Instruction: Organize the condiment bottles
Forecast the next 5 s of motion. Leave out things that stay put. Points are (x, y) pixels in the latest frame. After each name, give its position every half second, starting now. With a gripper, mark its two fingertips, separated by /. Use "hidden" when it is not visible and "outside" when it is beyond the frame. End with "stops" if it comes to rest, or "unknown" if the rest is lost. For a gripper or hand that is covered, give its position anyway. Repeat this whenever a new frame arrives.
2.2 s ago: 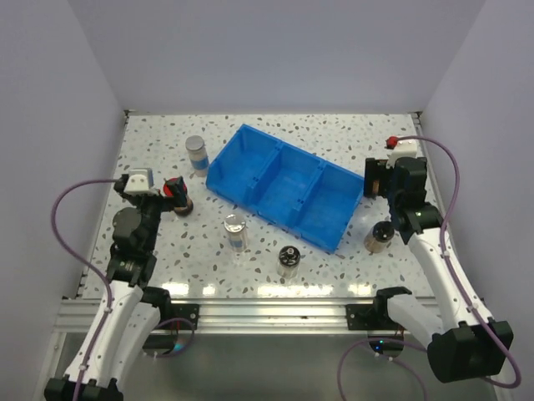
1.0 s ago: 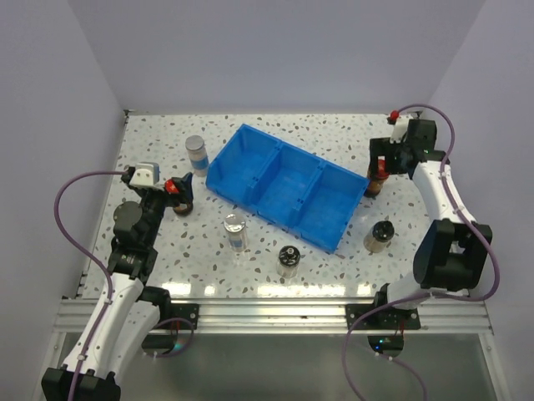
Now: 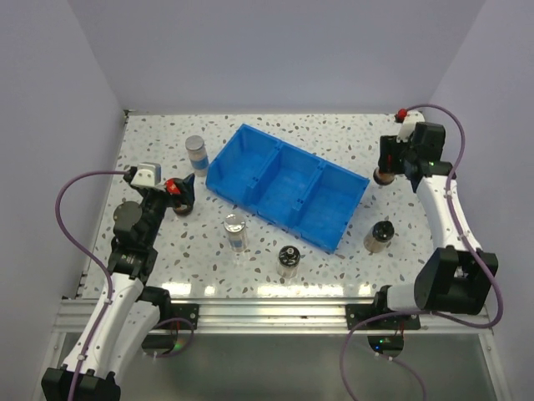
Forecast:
red-lidded sauce jar: (388, 166) (364, 162) (341, 175) (332, 187) (334, 190) stops
red-lidded sauce jar: (179, 196) (179, 196) (179, 196) (179, 196) (179, 196) (179, 196) (178, 196) (179, 193) (202, 174) (253, 184) (295, 194)
robot's left gripper: (161, 170)/(193, 174) (162, 170)/(193, 174) (162, 170)/(194, 175) (163, 170)/(195, 175) (162, 173)/(193, 174) (156, 198)/(184, 186) (162, 201)/(189, 190) (163, 195)/(183, 189) (191, 169)/(211, 172) (245, 175)/(260, 184) (291, 185)/(305, 196)
robot's right gripper: (381, 162)/(403, 160) (358, 158)/(380, 152) (333, 172)/(351, 162) (323, 187)/(338, 176) (322, 184)/(344, 167) (328, 186)/(350, 166) (326, 188)/(347, 168) (326, 188)/(347, 168) (326, 189)/(347, 169) (327, 189)/(348, 169) (336, 183)/(360, 165)

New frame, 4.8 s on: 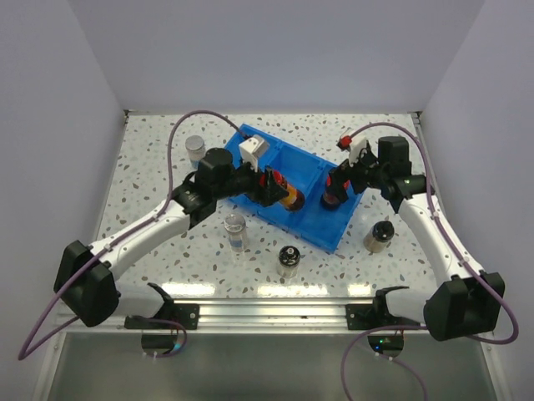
red-lidded sauce jar: (284, 190) (319, 202) (324, 211) stops
black-capped brown spice bottle: (379, 237) (379, 237) (379, 237) (379, 237) (379, 237) (379, 237) (379, 237) (379, 237) (378, 230) (362, 194) (315, 162)
robot's left gripper: (274, 181)/(288, 192) (310, 191)/(324, 204) (320, 202)/(334, 217) (319, 197)/(337, 215) (294, 168)/(318, 192) (201, 173)/(233, 188) (183, 178)/(216, 191) stops
robot's right gripper: (328, 188)/(350, 168) (346, 172)/(374, 157) (349, 171)/(378, 157) (351, 170)/(380, 157) (348, 181)/(374, 164) (354, 205)/(376, 183) (366, 224)/(387, 204) (369, 240)/(389, 221) (374, 234)/(388, 221) (359, 198)/(374, 181) (315, 166)/(328, 149)

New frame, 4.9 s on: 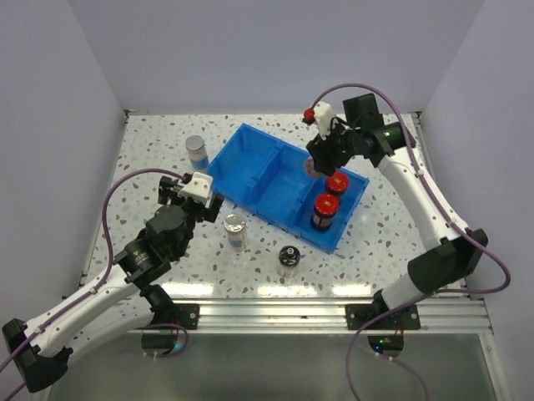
black-capped brown spice bottle: (319, 162) (294, 161) (292, 171) stops
black-capped white spice bottle: (289, 261) (289, 261) (289, 261) (289, 261) (289, 261) (289, 261) (289, 261) (288, 254) (283, 208) (279, 193) (282, 191)
robot's left gripper: (179, 179)/(213, 191) (178, 180)/(212, 191) (178, 179)/(212, 190) (187, 179)/(220, 193) (242, 194)/(265, 214) (275, 238)/(299, 254) (277, 249)/(301, 266) (282, 249)/(297, 261) (274, 195)/(291, 205) (272, 181)/(288, 191) (276, 184)/(292, 193)
robot's right gripper: (317, 167)/(330, 150) (289, 162)/(299, 146) (287, 179)/(297, 162) (285, 175)/(298, 153) (312, 194)/(329, 168) (334, 203)/(356, 186) stops

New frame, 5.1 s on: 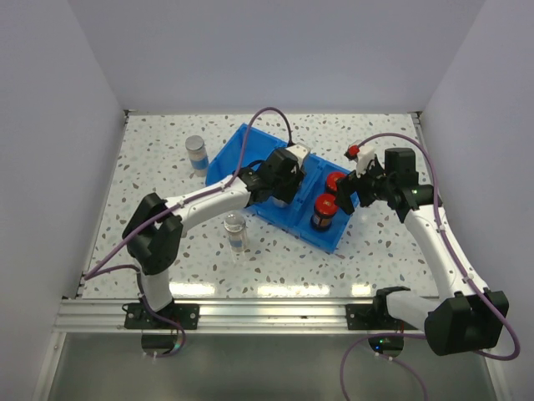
silver-lidded shaker with blue label: (236, 233) (236, 233) (236, 233) (236, 233) (236, 232) (239, 204) (244, 162) (248, 139) (249, 147) (249, 153) (248, 155)
robot's left gripper: (277, 183)/(292, 192) (275, 175)/(296, 186) (234, 175)/(264, 187) (218, 216)/(248, 220) (221, 221)/(248, 225) (228, 205)/(246, 211) (239, 152)/(258, 160) (245, 128)/(262, 134) (244, 135)/(260, 141) (243, 142)/(261, 148) (233, 126)/(256, 133)

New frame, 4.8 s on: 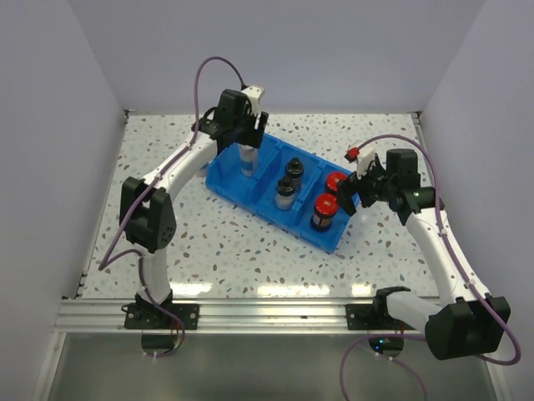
silver-lidded shaker with blue label: (198, 155) (198, 155) (198, 155) (198, 155) (190, 153) (212, 145) (234, 166) (234, 175) stops
robot's left gripper: (241, 132)/(261, 139) (190, 122)/(219, 123) (184, 149)/(210, 142) (186, 149)/(207, 142) (180, 149)/(198, 146) (197, 132)/(215, 133) (224, 154)/(239, 157) (226, 167)/(242, 170) (223, 164)/(244, 169) (190, 155)/(220, 162) (141, 185)/(175, 180)
robot's right gripper: (337, 201)/(359, 182) (337, 203)/(359, 183) (337, 203)/(359, 183) (337, 203)/(359, 183) (337, 203)/(359, 183) (337, 203)/(359, 183) (337, 203)/(359, 183) (337, 203)/(359, 183) (337, 203)/(360, 183) (345, 199)/(370, 182) (380, 170)/(416, 167)

